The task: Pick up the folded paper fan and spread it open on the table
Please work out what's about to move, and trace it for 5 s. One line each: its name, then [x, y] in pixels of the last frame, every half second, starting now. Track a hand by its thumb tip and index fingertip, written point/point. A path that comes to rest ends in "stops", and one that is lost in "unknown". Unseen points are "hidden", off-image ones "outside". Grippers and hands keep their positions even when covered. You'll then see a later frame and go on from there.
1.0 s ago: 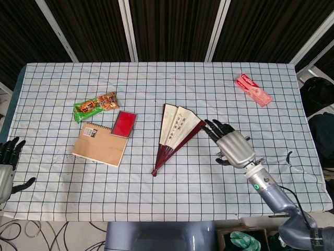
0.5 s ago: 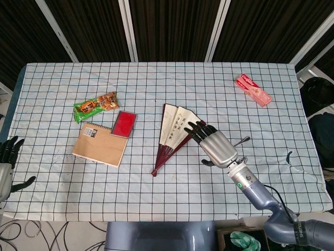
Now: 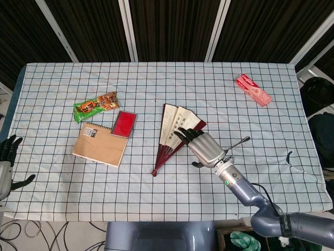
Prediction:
paper folding fan with dark red ribs: [176, 133] [176, 133] [176, 133] [176, 133] [176, 133] [176, 133] [179, 137] [179, 136] [177, 132] [173, 127] [169, 121]
left robot hand: [35, 176]/[22, 138] [35, 174]/[22, 137] [35, 174]/[21, 136] [35, 173]/[20, 136] [35, 173]/[20, 136] [35, 173]/[20, 136] [35, 173]/[20, 136] [36, 175]/[22, 138] [38, 174]/[24, 136] [51, 151]/[42, 111] [74, 136]/[72, 102]
right robot hand: [192, 163]/[174, 132] [177, 166]/[165, 149] [174, 164]/[164, 147] [175, 162]/[166, 147] [174, 161]/[166, 146] [175, 163]/[168, 149] [174, 161]/[170, 153] [171, 155]/[168, 147] [169, 143]/[167, 136] [165, 129]/[163, 124] [162, 117]/[161, 113]

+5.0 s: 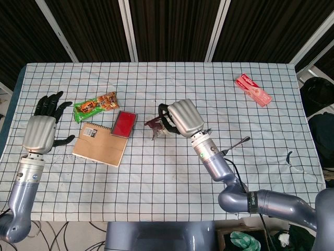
paper folding fan with dark red ribs: [169, 121] [160, 116] [150, 115] [146, 116] [144, 118] [146, 117] [152, 112] [164, 103] [172, 102] [171, 110] [163, 120]
left robot hand: [74, 136]/[72, 102] [92, 135]/[91, 110] [115, 135]/[114, 115] [132, 138]/[124, 117] [137, 140]/[125, 124] [131, 131]/[122, 125] [114, 125]/[114, 121] [106, 116]/[106, 112] [109, 111]/[109, 107] [114, 118]/[115, 113] [115, 135]/[117, 123]
right robot hand: [162, 117]/[161, 113] [153, 110]/[152, 106] [144, 107]/[143, 104] [141, 109]/[139, 106] [138, 110]/[137, 107] [146, 109]/[145, 105] [164, 104]/[163, 99] [192, 98]/[191, 94] [204, 99]/[202, 95] [210, 112]/[208, 98] [216, 133]/[212, 102]

